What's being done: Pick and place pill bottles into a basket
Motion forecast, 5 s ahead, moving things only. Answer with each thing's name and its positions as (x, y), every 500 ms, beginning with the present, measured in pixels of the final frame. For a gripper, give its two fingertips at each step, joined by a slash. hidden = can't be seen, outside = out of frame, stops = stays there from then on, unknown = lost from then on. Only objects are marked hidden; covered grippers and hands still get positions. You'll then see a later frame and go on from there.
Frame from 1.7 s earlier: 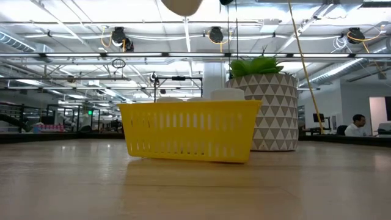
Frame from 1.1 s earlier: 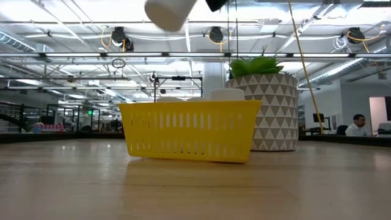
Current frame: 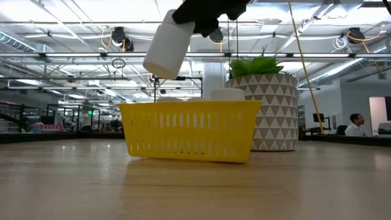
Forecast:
white pill bottle: (170, 44) (180, 67) (190, 90) (190, 103) (189, 115) (189, 121) (194, 123) stops
robot's right gripper: (170, 9)/(166, 22) (184, 26)/(179, 36) (186, 53)/(180, 62) (187, 79)/(181, 86) (184, 76)/(177, 83) (185, 86)/(176, 93) (190, 84)/(177, 91) outside/(176, 8) outside outside outside

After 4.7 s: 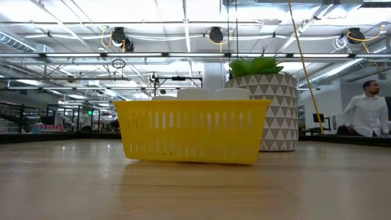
robot's left gripper: outside outside outside (126, 0)/outside outside (131, 17)/(123, 6) (99, 44)/(87, 34) (95, 52)/(81, 44) (93, 58)/(80, 51) (93, 56)/(79, 48) (82, 30)/(63, 19)
robot's right gripper: outside outside outside outside outside outside outside outside outside outside/(356, 10) outside/(356, 6)

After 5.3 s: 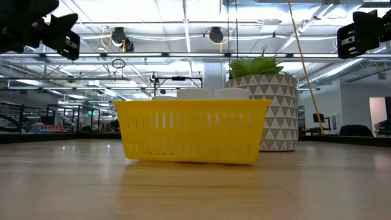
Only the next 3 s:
robot's left gripper: (74, 15)/(54, 2) (63, 8)/outside outside (35, 4)/outside (44, 19)/(15, 4) (49, 22)/(23, 7) (49, 22)/(23, 7)
robot's right gripper: outside/(356, 7) outside/(358, 6) outside/(326, 9) outside outside (328, 37)/(313, 47) (328, 36)/(313, 46)

